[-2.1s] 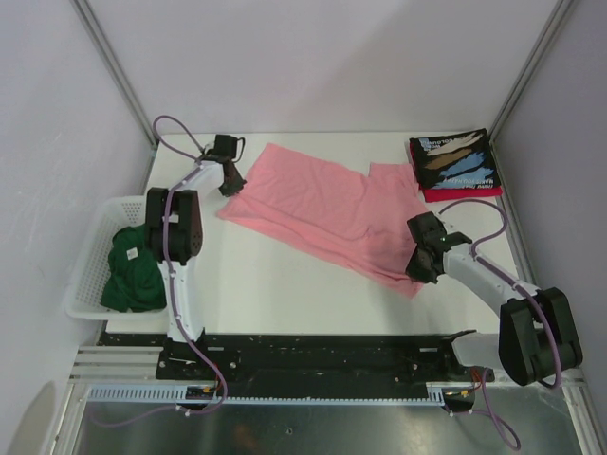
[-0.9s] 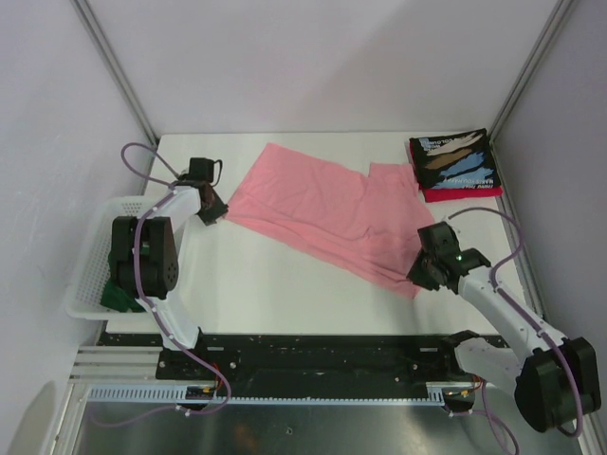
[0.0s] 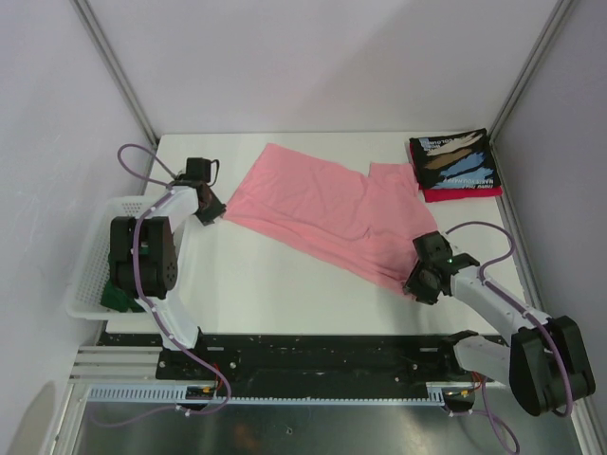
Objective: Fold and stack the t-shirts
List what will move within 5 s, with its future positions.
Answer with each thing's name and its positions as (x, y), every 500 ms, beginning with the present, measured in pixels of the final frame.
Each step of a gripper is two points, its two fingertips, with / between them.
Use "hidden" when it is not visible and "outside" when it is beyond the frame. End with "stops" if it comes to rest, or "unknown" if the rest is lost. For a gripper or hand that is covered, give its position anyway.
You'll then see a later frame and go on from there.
pink t-shirt: (335, 215) (335, 215) (335, 216) (330, 230) (327, 245) (325, 252) stops
robot's left gripper: (213, 221)/(219, 216) (215, 220)/(223, 214) (219, 219)/(220, 218) (206, 223)/(206, 223) (196, 249)/(196, 249) (196, 234)/(211, 221) (235, 181)/(245, 175) (245, 174)/(252, 170) (246, 176)/(252, 173) stops
robot's right gripper: (407, 292)/(417, 298) (406, 291)/(416, 297) (408, 294)/(409, 294) (409, 304)/(409, 304) (411, 324)/(412, 324) (398, 285)/(425, 305) (396, 220)/(419, 235) (398, 202)/(417, 214) (399, 206)/(418, 217) (398, 207)/(418, 217) (403, 198)/(415, 203)

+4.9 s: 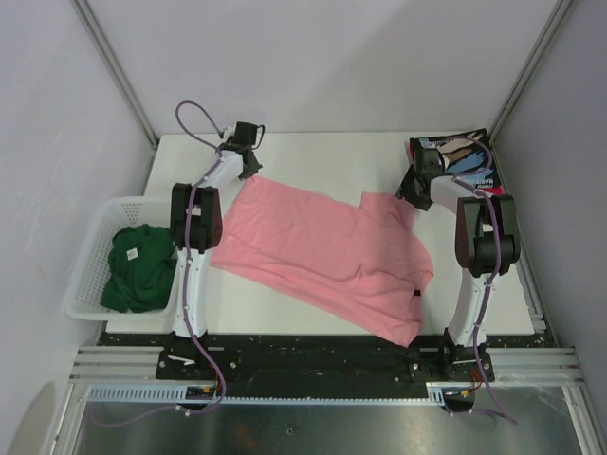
pink t-shirt: (325, 253) (325, 252) (326, 250) (324, 250) (318, 255) (314, 260) (313, 263) stops
robot's left gripper: (250, 175)/(250, 175) (250, 175)/(250, 175) (247, 171)/(247, 171) (242, 172)/(242, 172) (237, 184)/(237, 184) (230, 190)/(230, 190) (224, 189)/(224, 189) (223, 199)/(223, 199) (220, 205)/(220, 205) (219, 213)/(219, 213) (216, 216)/(216, 216)
robot's right gripper: (401, 198)/(416, 205) (409, 196)/(409, 196) (416, 179)/(416, 179) (415, 194)/(415, 194) (395, 237)/(395, 237) (394, 258)/(394, 258) (396, 262)/(396, 262) (402, 272)/(402, 272) (401, 275)/(401, 275) stops

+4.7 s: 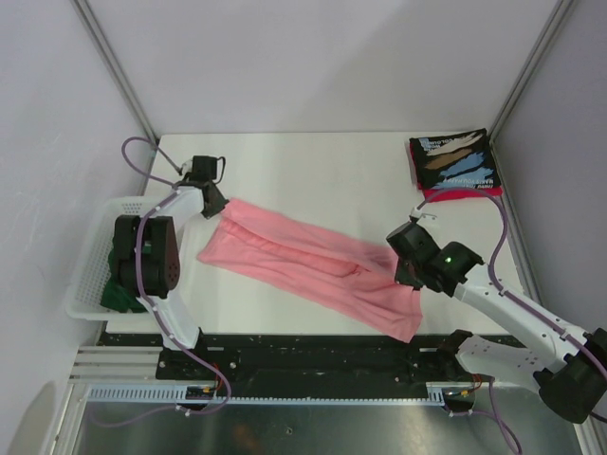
robot's left gripper: (217, 211)/(217, 211) (215, 217)/(215, 217) (215, 221)/(215, 221) (212, 224)/(220, 218) (226, 216)/(237, 210) (340, 232)/(352, 235) (367, 256)/(378, 260) (370, 263)/(380, 267) (366, 266)/(366, 266) (359, 266)/(359, 266) (358, 267)/(358, 267)
robot's right gripper: (403, 276)/(403, 276) (398, 287)/(398, 287) (403, 285)/(403, 285) (397, 290)/(402, 292) (386, 278)/(397, 281) (402, 276)/(413, 282) (410, 282)/(420, 289) (409, 285)/(419, 292) (405, 291)/(415, 298) (388, 310)/(399, 315) (387, 307)/(397, 311)

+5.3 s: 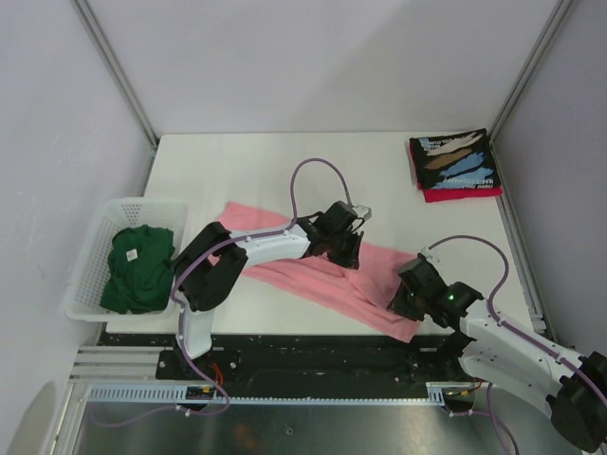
robot's left gripper: (358, 267)/(358, 267) (351, 270)/(351, 270) (341, 272)/(341, 272) (338, 277)/(338, 277) (339, 280)/(339, 280) (331, 276)/(331, 276) (336, 272)/(336, 272) (335, 273)/(337, 273) (331, 261)/(342, 264) (347, 288)/(349, 288) (343, 289)/(347, 291)
robot's right gripper: (389, 308)/(394, 310) (386, 299)/(386, 299) (373, 307)/(373, 307) (383, 310)/(383, 310) (393, 308)/(393, 308) (379, 311)/(379, 311) (379, 307)/(379, 307) (383, 305)/(384, 305) (384, 299)/(390, 301) (375, 309)/(380, 311) (380, 311)/(388, 315)

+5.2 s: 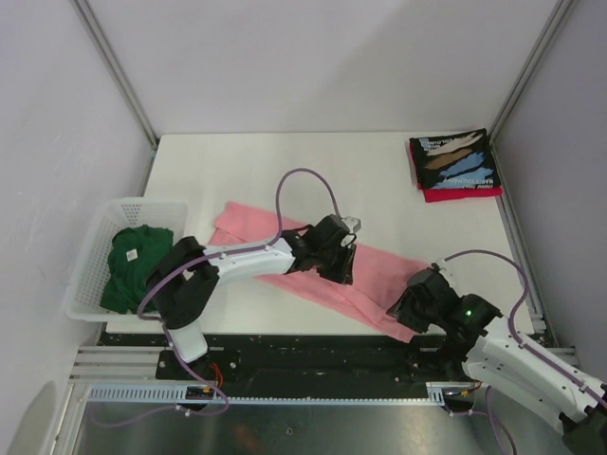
pink t-shirt: (320, 268) (318, 267) (303, 253) (287, 232) (293, 213) (298, 218) (306, 224) (312, 228) (313, 224) stops
robot's left gripper: (345, 280)/(351, 282) (321, 254)/(327, 255) (301, 250)/(307, 251) (264, 252)/(271, 253) (247, 252)/(254, 254) (254, 259)/(260, 261) (308, 282)/(313, 284) (341, 280)/(347, 282) (302, 279)/(312, 282) (281, 282)/(291, 284) (279, 285)/(288, 287)
robot's right gripper: (388, 312)/(398, 319) (387, 312)/(397, 322) (386, 279)/(395, 288) (356, 210)/(364, 214) (353, 178)/(372, 179) (370, 178)/(389, 183) (384, 179)/(388, 181) (381, 166)/(384, 168) (375, 151)/(383, 156) stops

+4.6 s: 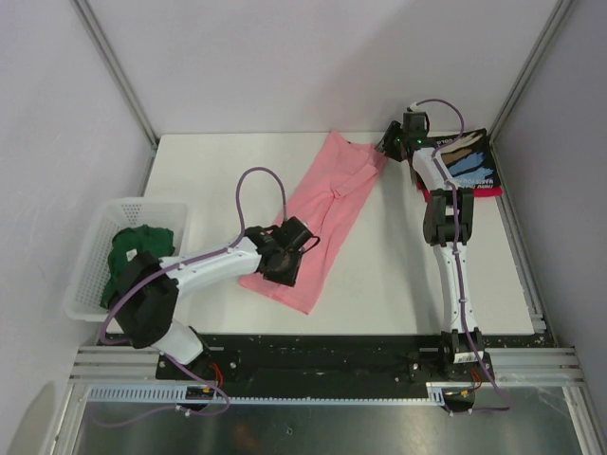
pink t-shirt: (315, 223) (315, 223) (315, 223) (315, 223) (315, 223) (318, 218) (319, 218) (319, 218) (331, 222) (341, 225) (341, 226)
robot's left gripper: (280, 281)/(290, 283) (281, 284)/(288, 286) (280, 283)/(284, 284) (281, 283)/(281, 283) (276, 288)/(276, 288) (283, 274)/(294, 277) (309, 296)/(316, 299) (313, 298)/(320, 302) (336, 300)/(336, 300) (362, 304)/(373, 310) (301, 284)/(312, 285)
robot's right gripper: (378, 149)/(387, 154) (378, 149)/(387, 154) (378, 149)/(387, 154) (378, 148)/(387, 153) (378, 147)/(387, 152) (375, 142)/(391, 150) (389, 148)/(402, 157) (393, 188)/(405, 196) (401, 225)/(411, 232) (406, 268)/(417, 276) (374, 306)/(387, 311)

